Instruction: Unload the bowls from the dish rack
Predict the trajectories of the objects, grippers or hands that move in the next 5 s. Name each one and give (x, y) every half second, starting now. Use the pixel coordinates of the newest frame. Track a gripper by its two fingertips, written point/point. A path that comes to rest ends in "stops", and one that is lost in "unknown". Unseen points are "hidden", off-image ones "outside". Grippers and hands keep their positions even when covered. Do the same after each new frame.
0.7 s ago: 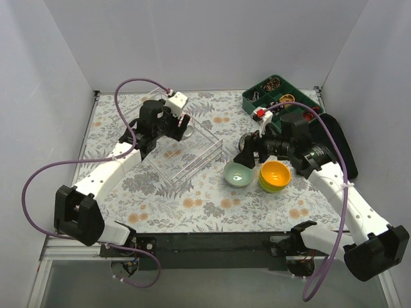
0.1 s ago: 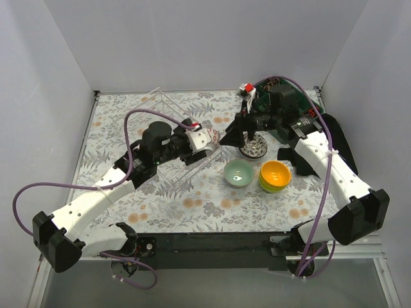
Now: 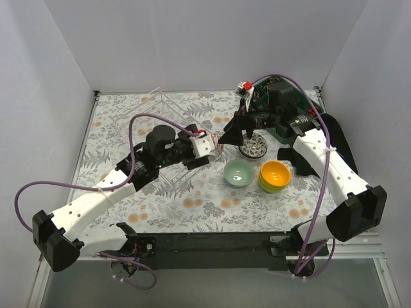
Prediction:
blue patterned bowl: (216, 146) (224, 153) (230, 155) (239, 145) (250, 139) (253, 142) stops
robot's left gripper: (202, 136)/(209, 154) (213, 144)/(216, 164) (215, 145)/(217, 165) (196, 131)/(212, 153) (164, 132)/(187, 139) (160, 138)/(183, 141) (158, 143)/(181, 142) (140, 144)/(164, 139) (115, 158)/(139, 153) (102, 170)/(122, 160) unknown
robot's right gripper: (218, 140)/(224, 129) (216, 152)/(216, 143) (215, 155)/(215, 155) (227, 142)/(227, 142) (247, 138)/(247, 138) (242, 142)/(248, 140) (240, 135)/(258, 130) (285, 132)/(312, 133) (309, 154)/(337, 158) (309, 164)/(334, 171) unknown

